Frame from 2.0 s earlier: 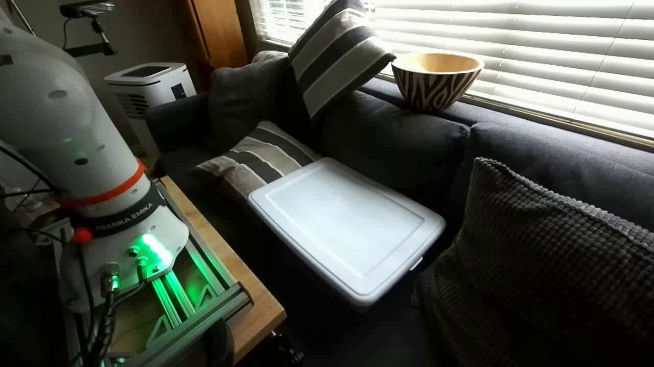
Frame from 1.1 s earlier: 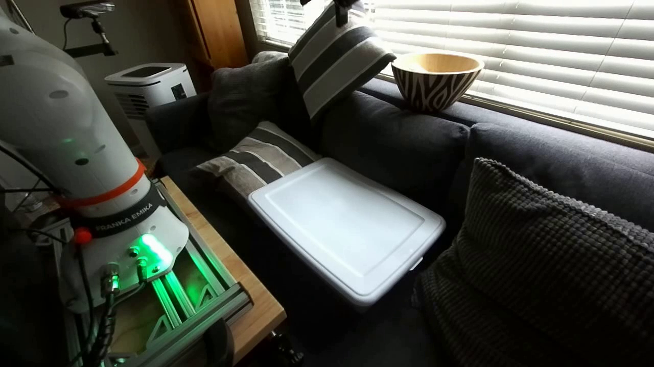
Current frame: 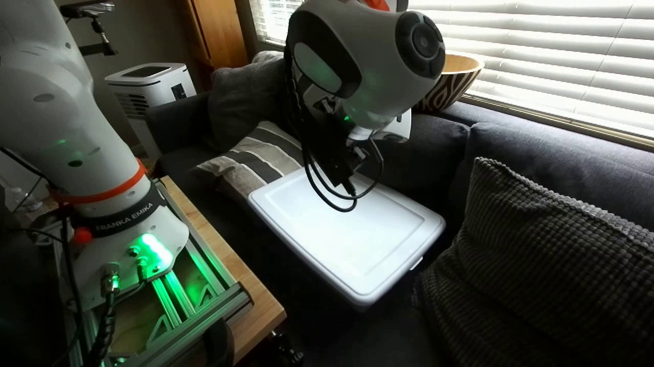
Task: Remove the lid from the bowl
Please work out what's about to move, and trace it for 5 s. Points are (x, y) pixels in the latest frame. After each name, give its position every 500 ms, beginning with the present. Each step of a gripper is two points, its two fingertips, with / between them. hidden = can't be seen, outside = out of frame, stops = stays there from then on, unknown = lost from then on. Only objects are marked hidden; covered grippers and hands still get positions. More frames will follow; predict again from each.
black two-finger gripper: (346, 168)/(374, 148) (352, 174)/(380, 152) (373, 208)/(401, 186) (395, 238)/(421, 214) (406, 257)/(431, 233) (413, 269)/(437, 245) (417, 272)/(439, 249) (421, 271)/(441, 250) (414, 245)/(433, 226) (402, 224)/(425, 234) (398, 221)/(422, 237)

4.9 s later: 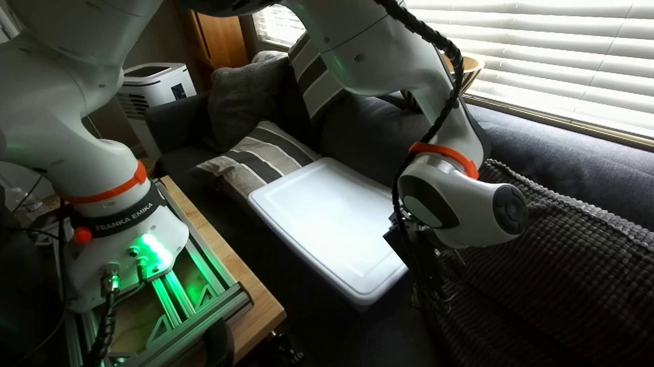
black two-finger gripper: (400, 219)/(423, 234) (395, 227)/(420, 246) (394, 244)/(415, 267) (397, 246)/(412, 265) (399, 249)/(408, 263) (399, 249)/(404, 255) (399, 247)/(404, 253) (402, 245)/(407, 249) (402, 229)/(406, 233) (397, 234)/(410, 251) (396, 245)/(413, 268)

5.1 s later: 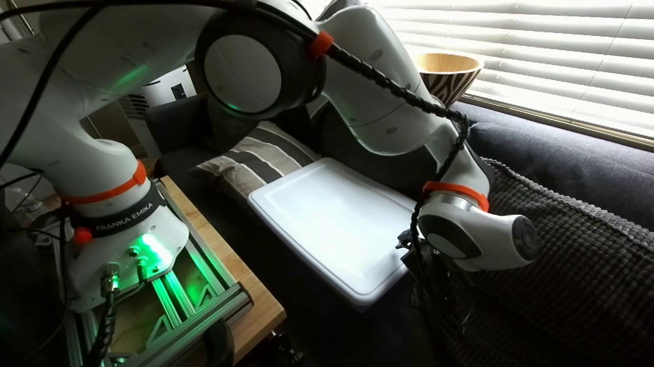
white plastic lid: (346, 224) (346, 224) (346, 221) (345, 214) (343, 203) (339, 193) (330, 184) (322, 171) (316, 171) (337, 166) (366, 162)
black two-finger gripper: (396, 247)/(414, 270) (402, 252)/(409, 261) (403, 247)/(408, 253) (403, 233)/(407, 239) (400, 214)/(404, 220) (392, 193)/(396, 199) (369, 167)/(372, 173) (355, 150)/(359, 156) (357, 137)/(361, 144) (383, 122)/(384, 129) (420, 124)/(417, 131)

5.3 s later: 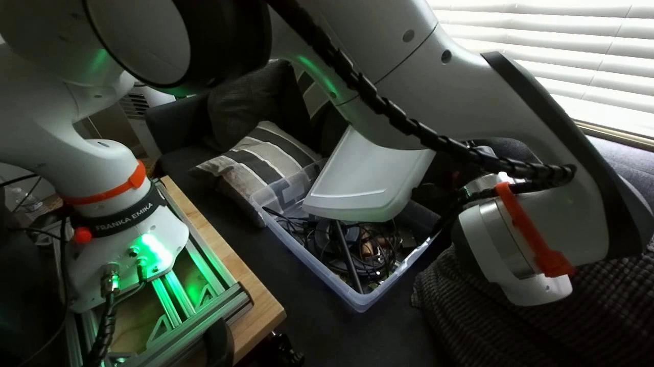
white plastic lid: (378, 161) (384, 176) (382, 193) (375, 204) (369, 206) (366, 205) (366, 205) (366, 205) (366, 205) (385, 184) (405, 163)
black two-finger gripper: (437, 134)/(434, 141) (453, 154)/(451, 161) (457, 174)/(456, 181) (435, 188)/(435, 195) (412, 195)/(414, 202) (395, 208)/(400, 221) (386, 218)/(391, 236) (387, 222)/(390, 235) (390, 224)/(392, 231) (406, 212)/(408, 220) (422, 200)/(423, 208)

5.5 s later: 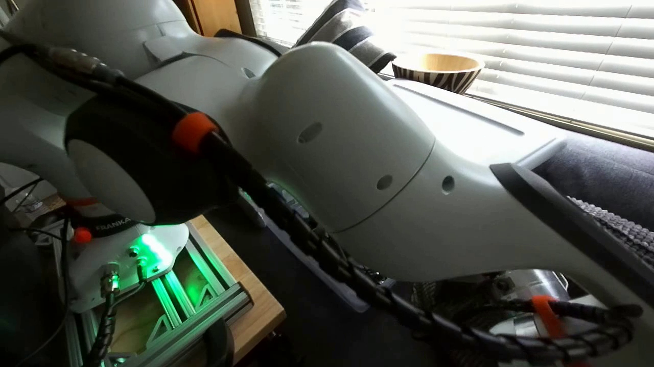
white plastic lid: (423, 143) (449, 134) (480, 121) (540, 142) (586, 174) (612, 194) (634, 212) (633, 212) (632, 212) stops
black two-finger gripper: (436, 189)/(437, 197) (470, 181)/(471, 190) (505, 178)/(506, 189) (562, 204)/(561, 215) (606, 237)/(604, 248) (632, 259)/(631, 271) (649, 277)/(649, 289) (611, 260)/(611, 281) (572, 243)/(572, 272) (527, 224)/(529, 260) (453, 200)/(463, 236)

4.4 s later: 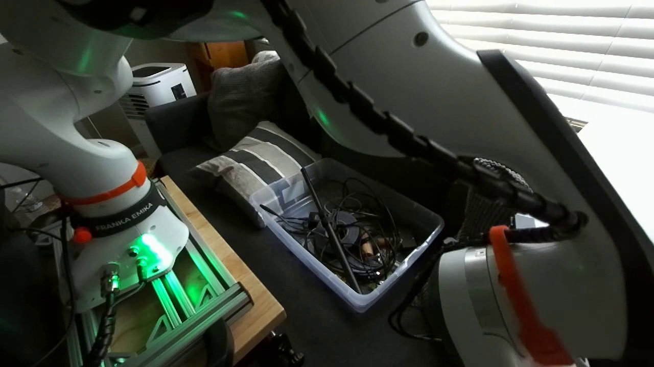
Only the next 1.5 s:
black two-finger gripper: (542, 229)/(542, 265) (468, 205)/(476, 241) (409, 183)/(425, 212) (384, 169)/(406, 190)

